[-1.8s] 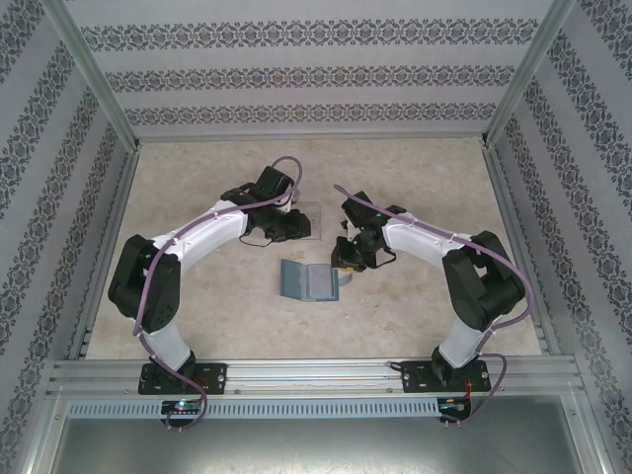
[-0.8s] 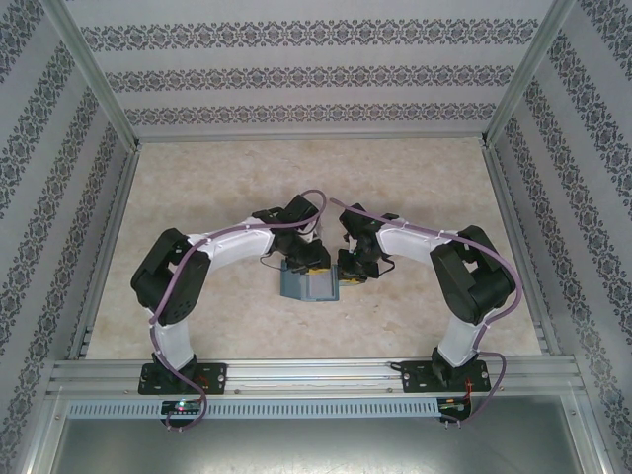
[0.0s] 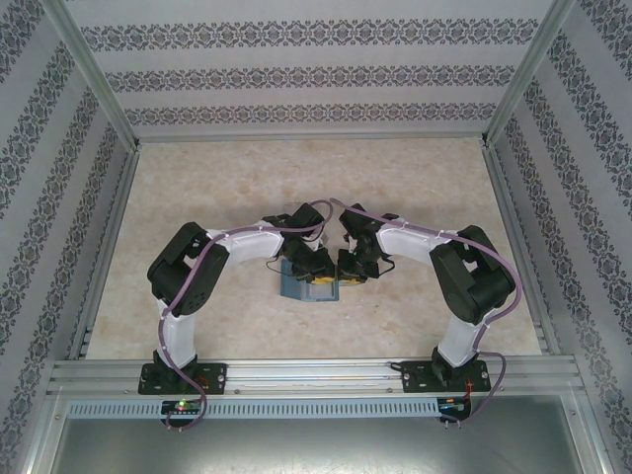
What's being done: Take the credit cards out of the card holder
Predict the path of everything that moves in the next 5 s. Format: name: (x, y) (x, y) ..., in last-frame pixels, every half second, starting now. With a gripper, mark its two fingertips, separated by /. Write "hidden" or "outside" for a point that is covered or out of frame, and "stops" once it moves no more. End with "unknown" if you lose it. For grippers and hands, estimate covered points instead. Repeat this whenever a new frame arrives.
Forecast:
robot's left gripper: (328, 281)/(332, 280) (327, 282)/(331, 280) (317, 281)/(323, 280) (301, 280)/(311, 280) (293, 275)/(305, 275) (290, 275)/(302, 276) (278, 277)/(291, 279) (271, 277)/(284, 280) (258, 261)/(272, 262) (282, 250)/(294, 250) (301, 264)/(312, 264)

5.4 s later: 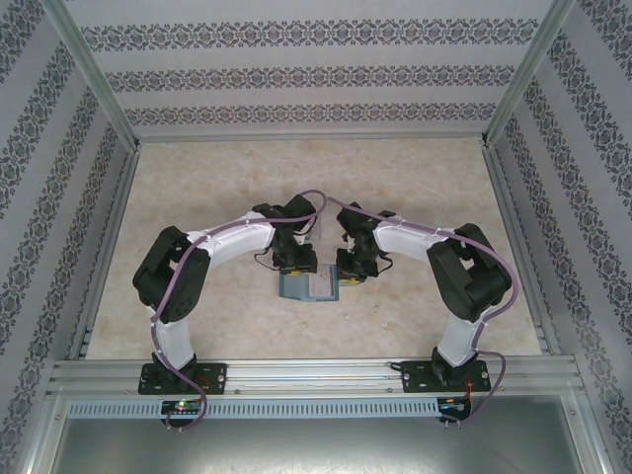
robot's right gripper: (342, 280)/(347, 281) (342, 280)/(347, 281) (336, 275)/(341, 276) (327, 278)/(337, 280) stops

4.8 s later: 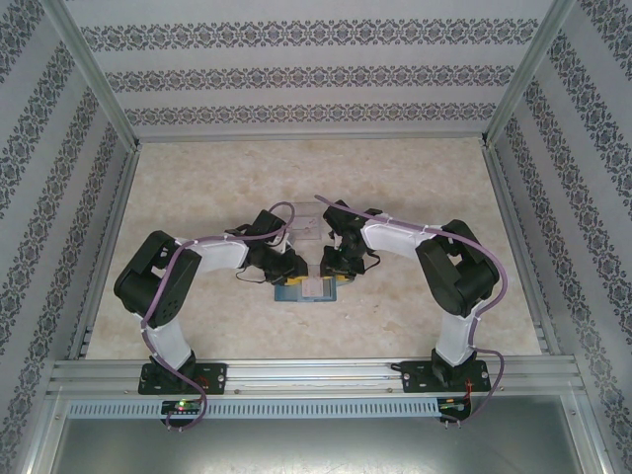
pale pink credit card: (312, 280) (314, 280) (309, 280) (302, 281) (296, 281) (293, 277) (292, 265) (290, 249) (297, 223) stops
robot's left gripper: (302, 279)/(307, 277) (305, 278)/(307, 277) (300, 276)/(301, 275) (295, 275)/(295, 275) (289, 276)/(289, 276) (289, 270)/(289, 270) (291, 260)/(291, 260) (292, 238)/(292, 238) (300, 219)/(300, 219) (304, 210)/(304, 210) (303, 214)/(303, 214)
robot's right gripper: (326, 278)/(336, 279) (326, 278)/(336, 279) (327, 278)/(336, 279) (327, 278)/(336, 279) (327, 278)/(336, 279) (327, 277)/(336, 278) (328, 267)/(337, 268) (349, 244)/(358, 247) (361, 241)/(369, 244) stops

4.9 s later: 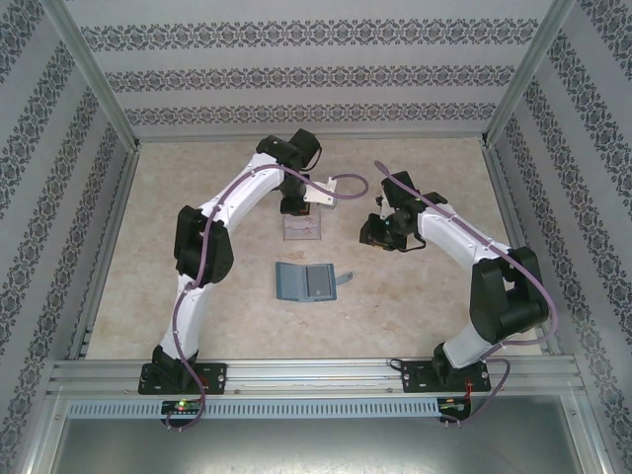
robot's left gripper: (303, 213)/(303, 213) (301, 216)/(301, 216) (300, 210)/(299, 216) (300, 208)/(301, 213) (293, 193)/(297, 197) (288, 223)/(295, 223) (312, 249)/(317, 249) (320, 267)/(322, 266) (327, 278)/(330, 277) (326, 284)/(332, 282) (315, 283)/(325, 281)
robot's right gripper: (364, 242)/(372, 244) (364, 245)/(372, 248) (363, 245)/(372, 248) (347, 247)/(356, 249) (328, 263)/(336, 264) (334, 273)/(342, 275) (341, 278)/(347, 279) stops

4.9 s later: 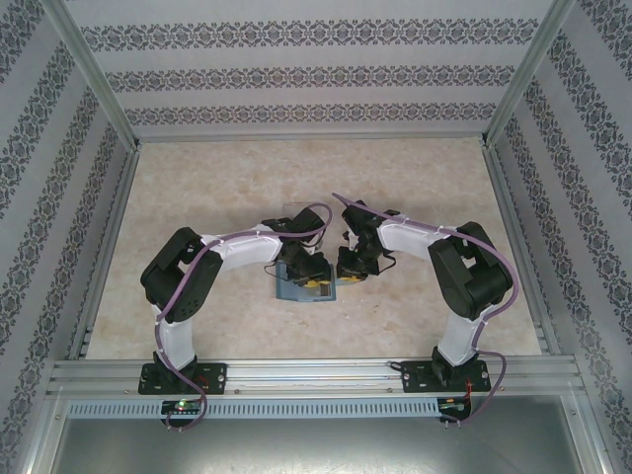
robot's left gripper: (318, 284)/(327, 282) (306, 280)/(318, 280) (296, 279)/(311, 279) (301, 277)/(305, 277) (281, 283)/(292, 285) (274, 280)/(284, 282) (284, 264)/(294, 264) (305, 275)/(310, 274) (309, 279)/(313, 278) (303, 283)/(307, 281) (301, 283)/(305, 282)
robot's right gripper: (341, 278)/(346, 279) (341, 278)/(346, 279) (341, 278)/(346, 279) (341, 278)/(346, 279) (341, 278)/(346, 279) (341, 278)/(346, 279) (340, 276)/(346, 277) (329, 273)/(335, 275) stops

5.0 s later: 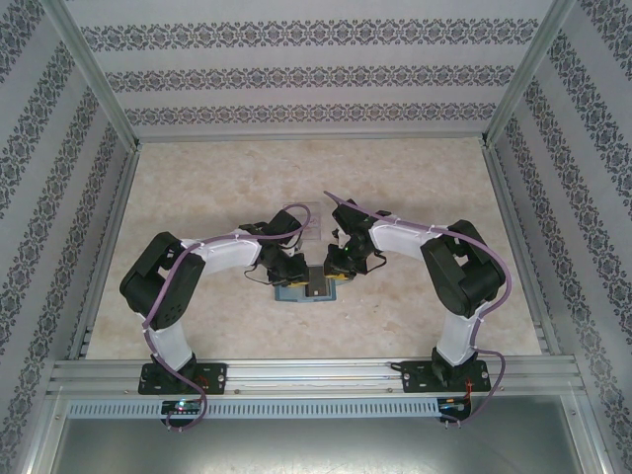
black credit card: (316, 281) (312, 281) (311, 281) (311, 281) (310, 281) (311, 280) (312, 280) (306, 279) (295, 279) (289, 267) (284, 254)
robot's left gripper: (301, 283)/(305, 282) (300, 282)/(302, 282) (298, 274)/(303, 272) (301, 273)/(306, 271) (299, 277)/(305, 274) (302, 277)/(306, 275) (305, 276)/(305, 275) (299, 274)/(300, 274) (291, 271)/(291, 271) (286, 260)/(286, 260) (284, 254)/(284, 254)
robot's right gripper: (328, 276)/(334, 278) (328, 276)/(334, 278) (330, 278)/(336, 279) (322, 274)/(329, 275) (320, 276)/(326, 277) (319, 276)/(325, 277) (319, 276)/(325, 277) (319, 276)/(325, 277) (320, 276)/(326, 276) (326, 271)/(332, 272) (336, 260)/(342, 261)

